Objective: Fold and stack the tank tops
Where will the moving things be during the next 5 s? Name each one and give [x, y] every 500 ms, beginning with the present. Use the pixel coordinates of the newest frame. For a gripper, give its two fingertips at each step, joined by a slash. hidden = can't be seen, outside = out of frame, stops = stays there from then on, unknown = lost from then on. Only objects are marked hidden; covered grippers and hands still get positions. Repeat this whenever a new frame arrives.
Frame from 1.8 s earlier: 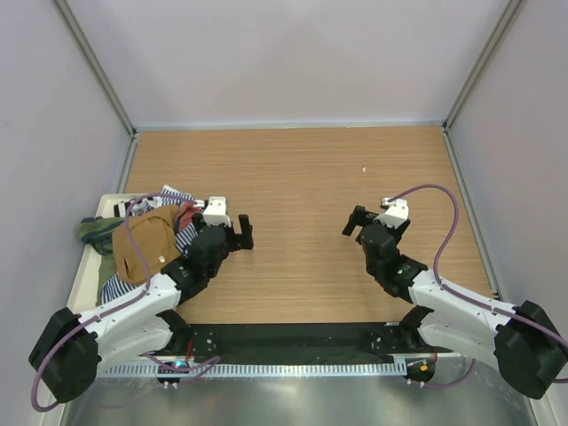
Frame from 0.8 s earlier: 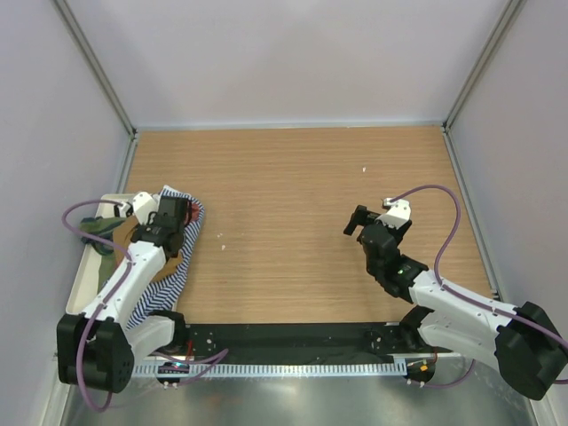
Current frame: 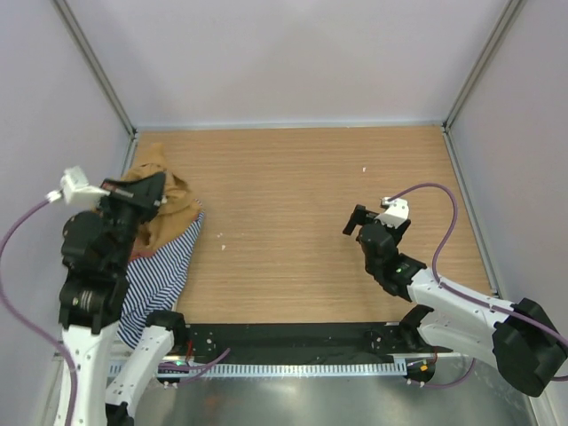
tan tank top: [160, 204] [217, 206] [275, 208] [292, 209] [292, 209] [298, 221] [293, 222] [284, 219] [275, 208] [268, 177] [270, 164]
robot's left gripper: [163, 172]/[164, 172] [244, 186]/[270, 176] [253, 214]/[279, 211] [308, 223]/[326, 226] [315, 226]/[326, 228] [313, 226]/[314, 226] [276, 193]/[276, 193] [280, 163]/[281, 163] [285, 128]/[285, 128] [263, 92]/[263, 92] [262, 73]/[262, 73]
robot's right gripper: [353, 215]/[383, 223] [353, 214]/[382, 222] [338, 213]/[355, 214] [373, 212]/[389, 218] [375, 215]/[391, 221] [370, 216]/[387, 222] [337, 222]/[352, 220] [312, 230]/[326, 221] [301, 230]/[320, 217] [295, 241]/[313, 229] [291, 233]/[308, 222]

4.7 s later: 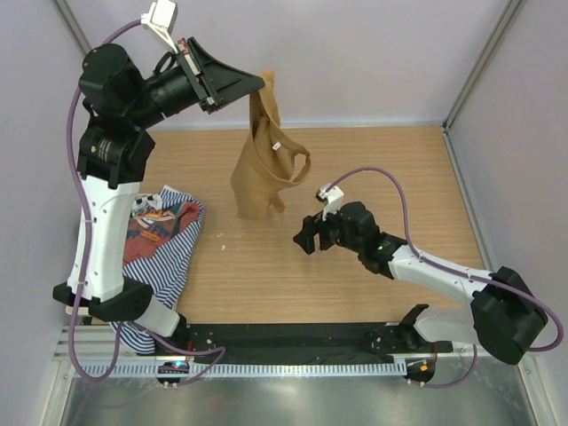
tan tank top: [264, 162] [275, 167] [286, 173] [301, 184] [317, 197] [321, 199] [321, 199] [321, 199] [322, 200] [317, 204] [309, 206]
robot's left gripper: [263, 79]/[263, 79] [265, 73]/[265, 73] [257, 81]/[257, 81] [236, 113]/[236, 113] [234, 216]/[247, 210] [281, 237]/[294, 237] [296, 234]/[310, 234] [302, 237]/[313, 238] [310, 242]/[311, 242] [287, 246]/[288, 246] [259, 229]/[259, 229]
robot's right gripper: [294, 238]/[312, 226] [292, 229]/[302, 222] [328, 194]/[328, 194] [367, 154]/[368, 154] [362, 230]/[372, 232] [368, 229]/[387, 235] [372, 233]/[392, 241] [373, 232]/[393, 241] [373, 233]/[393, 241] [369, 233]/[392, 243] [357, 241]/[380, 249]

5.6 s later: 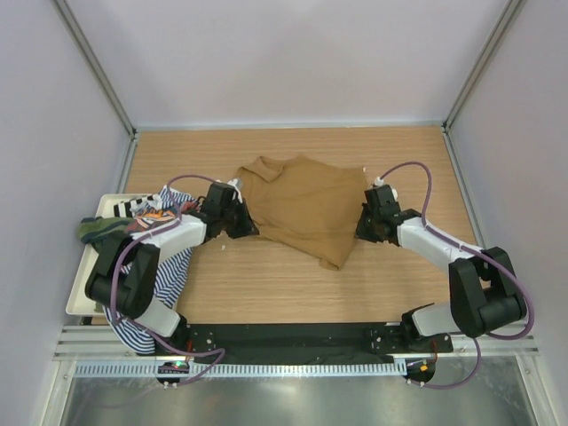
tan tank top: [306, 206] [297, 196] stops
robot's left gripper: [258, 232]/[258, 231] [260, 225]/[261, 225] [253, 226]/[253, 225] [252, 226]/[252, 226] [251, 223]/[251, 223] [248, 220]/[248, 220] [243, 223]/[243, 223] [234, 224]/[245, 221] [243, 228]/[256, 224] [244, 226]/[257, 222] [242, 219]/[256, 215]
robot's right gripper: [357, 235]/[357, 235] [331, 194]/[351, 196] [344, 234]/[357, 234] [335, 233]/[347, 233] [358, 219]/[358, 219] [338, 236]/[349, 234] [333, 249]/[347, 246] [332, 246]/[348, 243] [334, 245]/[350, 242] stops

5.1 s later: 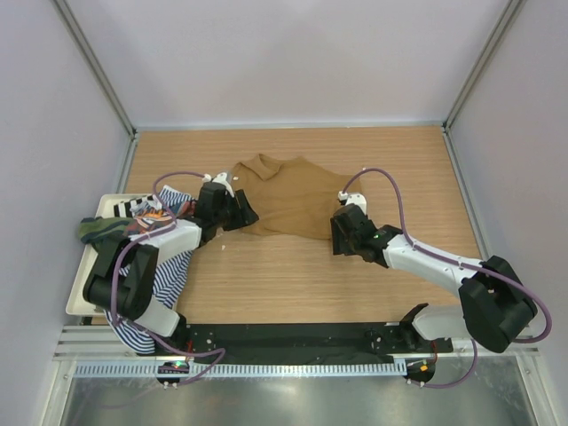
tan tank top: [295, 198] [294, 197] [294, 196] [287, 189] [276, 178] [278, 170] [290, 165] [297, 166] [278, 211] [301, 248] [310, 220]
robot's left gripper: [244, 220]/[257, 217] [253, 224]/[254, 224] [247, 219]/[248, 219] [247, 215]/[248, 214] [236, 164]/[236, 164] [189, 134]/[189, 134] [209, 154]/[209, 154] [221, 128]/[222, 128] [197, 162]/[197, 162] [249, 189]/[249, 189] [270, 160]/[271, 160]
robot's right gripper: [336, 245]/[353, 243] [336, 247]/[351, 245] [332, 243]/[344, 240] [353, 224]/[353, 224] [369, 186]/[369, 186] [378, 140]/[379, 140] [366, 164]/[366, 164] [365, 131]/[365, 131] [388, 165]/[388, 165] [362, 187]/[362, 187] [365, 165]/[366, 165]

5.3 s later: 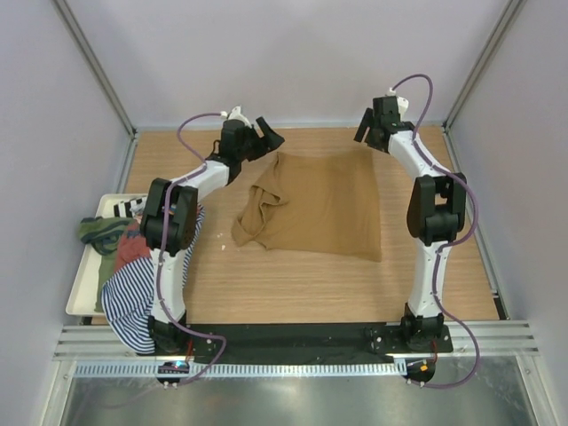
robot's left gripper: [266, 148]/[283, 139] [252, 157]/[272, 152] [277, 179]/[291, 182] [279, 184]/[291, 188] [282, 194]/[295, 201] [278, 199]/[283, 203] [258, 180]/[259, 181] [240, 163]/[240, 163] [227, 166]/[234, 164] [220, 174]/[239, 167] [260, 154]/[272, 150]
robot's right gripper: [361, 140]/[384, 149] [371, 190]/[388, 199] [377, 235]/[391, 243] [373, 248]/[379, 252] [380, 253]/[380, 253] [382, 255]/[382, 255] [385, 262]/[385, 262] [389, 265]/[389, 265] [390, 265]/[390, 265] [390, 259]/[395, 263] [387, 239]/[396, 244]

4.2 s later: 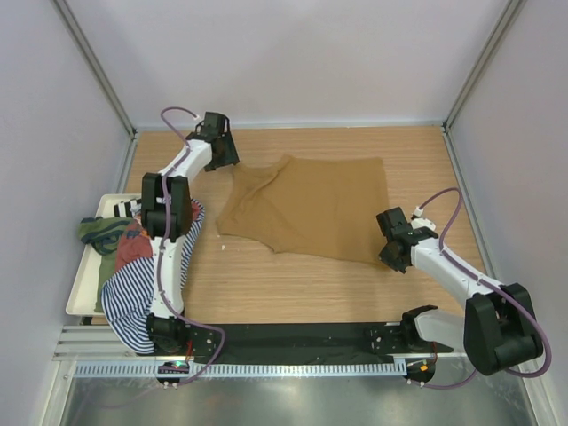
robot's left gripper: [218, 169]/[236, 163] [229, 160]/[246, 154] [272, 168]/[282, 165] [253, 166]/[262, 162] [229, 183]/[254, 172] [220, 207]/[245, 193] [195, 232]/[212, 217] [229, 253]/[256, 240] [251, 258]/[274, 249] [259, 260]/[275, 254] [270, 253]/[283, 248]
robot's right gripper: [390, 264]/[390, 264] [392, 254]/[400, 260] [383, 225]/[391, 231] [381, 224]/[390, 229] [378, 226]/[398, 238] [387, 252]/[390, 254] [388, 254]/[388, 254] [385, 254]/[399, 266] [384, 261]/[391, 267] [387, 263]/[388, 263] [387, 263]/[388, 264]

